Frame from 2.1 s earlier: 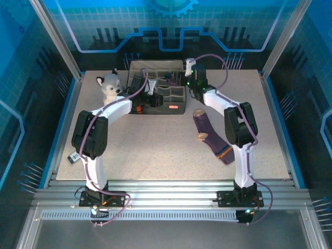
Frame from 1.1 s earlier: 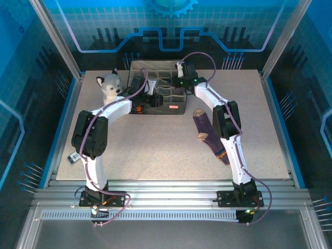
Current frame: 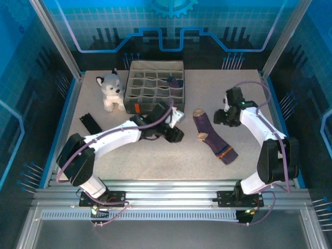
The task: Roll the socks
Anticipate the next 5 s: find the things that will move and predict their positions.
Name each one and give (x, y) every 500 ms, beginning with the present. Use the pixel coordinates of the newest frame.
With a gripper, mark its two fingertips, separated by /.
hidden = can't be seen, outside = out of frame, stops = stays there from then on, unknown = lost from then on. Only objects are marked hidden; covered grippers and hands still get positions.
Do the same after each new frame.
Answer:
purple sock with orange stripe: (213, 137) (213, 137) (212, 136) (210, 133) (210, 133) (210, 133) (210, 133) (210, 133) (202, 136) (200, 135) (200, 134)
robot's left gripper: (177, 132)/(182, 136) (200, 153)/(204, 155) (206, 145)/(210, 146) (196, 129)/(200, 130) (194, 145)/(195, 152) (206, 156)/(205, 163) (208, 155)/(206, 162) (206, 159)/(206, 159) (188, 156)/(188, 156) (184, 152)/(184, 152) (183, 153)/(183, 153)
robot's right gripper: (217, 120)/(227, 122) (224, 140)/(235, 144) (221, 145)/(231, 148) (210, 148)/(220, 151) (216, 150)/(224, 153) (218, 156)/(221, 157) (217, 156)/(219, 157) (215, 154)/(219, 156) (210, 150)/(216, 151) (194, 158)/(201, 154) (187, 159)/(195, 152)

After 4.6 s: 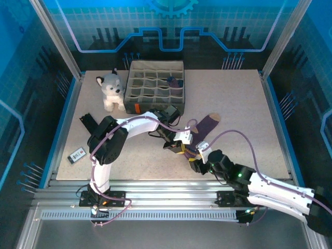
robot's left gripper: (183, 152)/(183, 152) (182, 152)/(182, 152) (183, 150)/(183, 150) (180, 153)/(180, 153) (177, 140)/(178, 145) (179, 138)/(180, 144) (180, 143)/(179, 150) (181, 145)/(180, 152) (182, 151)/(182, 154) (186, 151)/(186, 151) (184, 151)/(184, 151)
robot's right gripper: (191, 159)/(198, 153) (186, 158)/(194, 151) (184, 157)/(190, 152) (185, 156)/(185, 156) (187, 152)/(187, 152) (186, 154)/(187, 153) (185, 153)/(186, 153) (186, 155)/(187, 155) (186, 156)/(187, 156) (192, 152)/(196, 152) (192, 153)/(199, 153)

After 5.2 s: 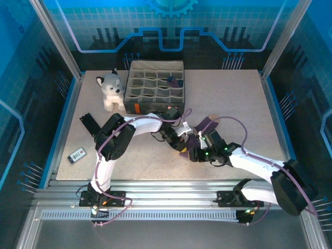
purple sock with orange stripe: (199, 136) (198, 136) (198, 136) (198, 136) (198, 136) (198, 136) (198, 136) (198, 137) (195, 140) stops
robot's left gripper: (184, 151)/(184, 151) (184, 150)/(184, 151) (179, 141)/(180, 145) (179, 153)/(177, 159) (183, 150)/(181, 156) (183, 147)/(180, 152) (183, 150)/(181, 152) (180, 155)/(180, 155) (178, 156)/(178, 157) stops
robot's right gripper: (190, 156)/(197, 155) (192, 154)/(197, 154) (191, 152)/(195, 152) (191, 152)/(195, 152) (191, 152)/(195, 153) (191, 152)/(195, 153) (191, 154)/(196, 154) (196, 149)/(204, 149) (184, 160)/(191, 153) (183, 162)/(190, 154) (184, 165)/(187, 159)

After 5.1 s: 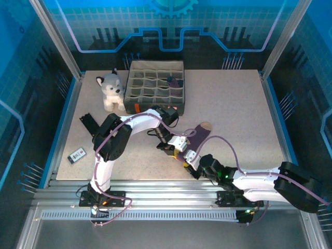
robot's left gripper: (176, 156)/(176, 156) (176, 155)/(176, 155) (178, 150)/(177, 152) (176, 146)/(175, 149) (179, 155)/(177, 160) (182, 151)/(179, 157) (182, 151)/(180, 154) (179, 154)/(179, 154) (176, 157)/(176, 157) stops
robot's right gripper: (185, 163)/(187, 160) (187, 158)/(187, 158) (188, 157)/(189, 157) (191, 158)/(191, 158) (188, 157)/(189, 156) (188, 157)/(189, 157) (189, 157)/(190, 157) (190, 154)/(198, 154) (191, 158)/(198, 154) (180, 167)/(186, 157) (178, 166)/(183, 156)

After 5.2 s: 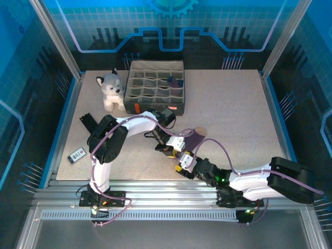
robot's left gripper: (174, 156)/(174, 156) (173, 155)/(173, 155) (172, 155)/(172, 155) (172, 153)/(172, 155) (175, 148)/(174, 151) (173, 145)/(172, 149) (174, 142)/(175, 147) (174, 144)/(177, 149) (177, 144)/(179, 148) (183, 145)/(185, 148) (179, 146)/(182, 149)
robot's right gripper: (177, 164)/(183, 154) (176, 166)/(181, 158) (178, 160)/(179, 160) (180, 155)/(181, 155) (184, 154)/(184, 153) (185, 153)/(185, 153) (184, 154)/(184, 154) (184, 154)/(184, 154) (185, 154)/(185, 154) (190, 156)/(196, 155) (191, 153)/(197, 149)

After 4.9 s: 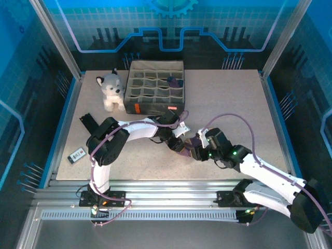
purple sock with orange stripe: (195, 143) (195, 143) (195, 143) (195, 143) (195, 143) (195, 143) (195, 143) (194, 145) (192, 147) (191, 149) (190, 151)
robot's left gripper: (179, 146)/(182, 149) (179, 147)/(182, 149) (179, 147)/(182, 149) (179, 146)/(182, 149) (175, 142)/(175, 149) (181, 146)/(178, 154) (182, 146)/(179, 154) (183, 148)/(182, 149) (178, 154)/(178, 155) (174, 157)/(173, 157) (172, 157)/(172, 157)
robot's right gripper: (193, 151)/(199, 148) (186, 150)/(192, 146) (187, 151)/(193, 150) (189, 150)/(193, 150) (189, 150)/(193, 150) (189, 150)/(193, 150) (189, 150)/(193, 150) (188, 150)/(194, 150) (192, 152)/(199, 151) (185, 161)/(191, 156) (178, 170)/(183, 160)

